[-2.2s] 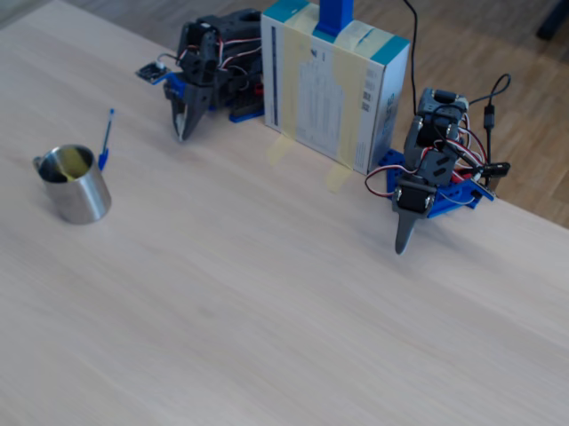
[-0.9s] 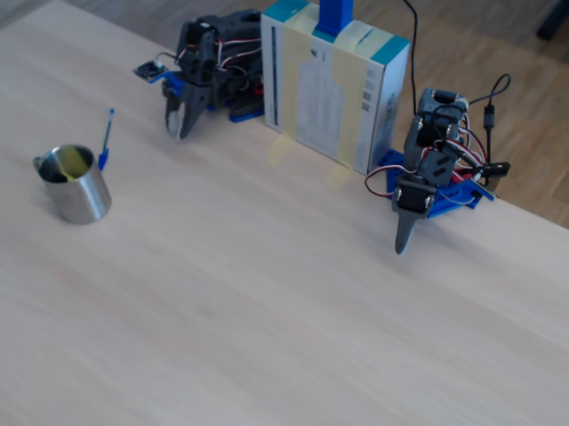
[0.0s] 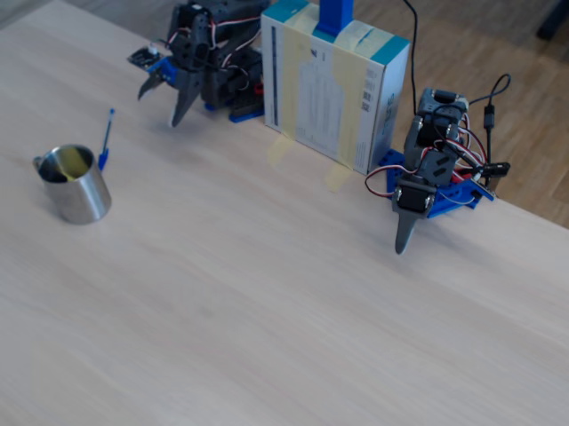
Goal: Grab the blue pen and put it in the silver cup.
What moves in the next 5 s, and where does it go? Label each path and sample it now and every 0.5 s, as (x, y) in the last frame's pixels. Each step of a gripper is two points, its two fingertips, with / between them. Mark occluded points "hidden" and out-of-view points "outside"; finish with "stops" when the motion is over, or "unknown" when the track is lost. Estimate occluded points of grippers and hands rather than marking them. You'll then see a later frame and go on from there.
blue pen: (107, 140) (107, 140) (107, 140) (107, 140) (107, 140) (107, 140) (107, 140) (107, 140) (111, 141) (116, 141) (120, 140)
gripper: (168, 128)/(136, 121) (155, 122)/(122, 119) (143, 122)/(111, 123) (141, 136)/(111, 146) (132, 138)/(101, 147) (127, 148)/(96, 156) (137, 155)/(108, 166) (138, 154)/(109, 165) (137, 155)/(115, 163) (135, 156)/(117, 161) (135, 155)/(123, 159)

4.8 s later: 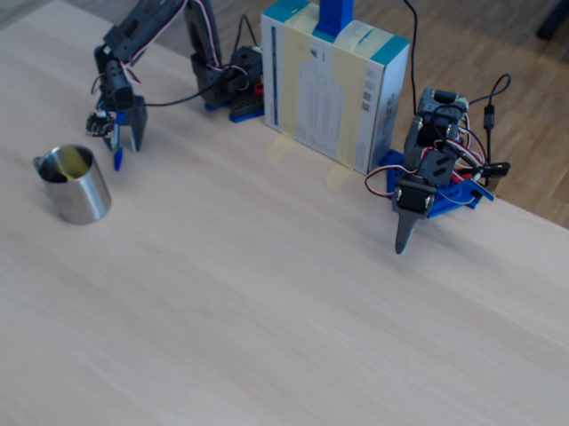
blue pen: (118, 140) (124, 139) (132, 139) (135, 138) (138, 135) (137, 130) (131, 128) (124, 124) (115, 101) (115, 67) (107, 29)
gripper: (135, 156)/(120, 160) (135, 155)/(126, 158) (133, 154)/(128, 155) (133, 154)/(131, 154) (136, 149)/(134, 150) (131, 146)/(129, 147) (124, 143)/(122, 143) (117, 135)/(114, 134) (106, 107)/(104, 105) (107, 55)/(105, 53) (100, 4)/(98, 1)

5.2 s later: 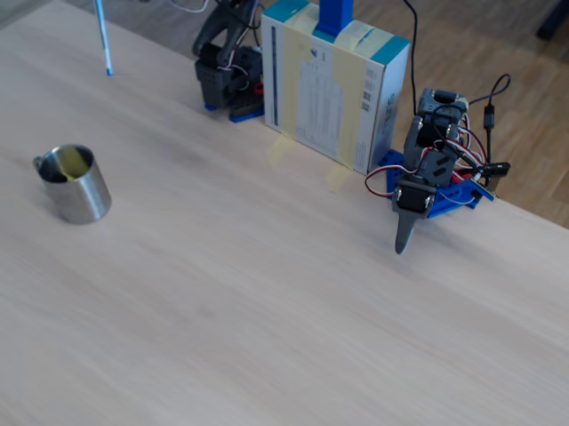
blue pen: (100, 13) (88, 12) (80, 41) (73, 70) (67, 97) (65, 120) (66, 140) (65, 159) (66, 170) (67, 176) (68, 177)
gripper: outside outside (65, 3)/outside (61, 46)/(60, 43) (62, 87)/(60, 85) (58, 108)/(56, 105) (62, 135)/(60, 132) (57, 152)/(56, 149) (60, 165)/(58, 163) (60, 171)/(58, 169) (60, 171)/(58, 169)

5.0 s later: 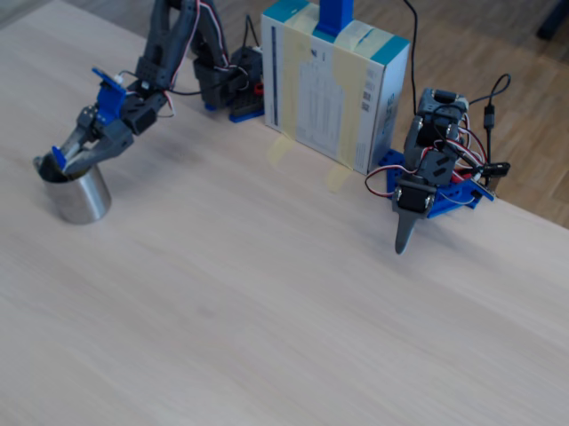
gripper: (60, 171)/(58, 169) (63, 177)/(53, 167) (67, 180)/(42, 155) (77, 182)/(45, 157) (84, 185)/(48, 161) (88, 166)/(52, 141) (100, 141)/(66, 116) (119, 124)/(85, 102) (133, 126)/(100, 104) (135, 133)/(105, 112) (151, 141)/(119, 124)

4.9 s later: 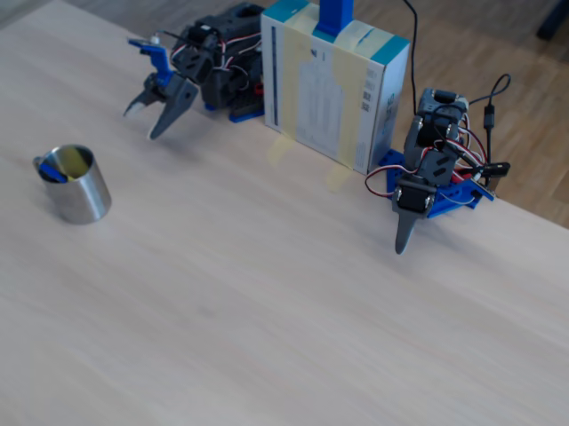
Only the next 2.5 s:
gripper: (148, 140)/(116, 122) (165, 145)/(133, 132) (186, 147)/(158, 141) (187, 147)/(169, 143) (187, 145)/(187, 145) (187, 145)/(187, 145)

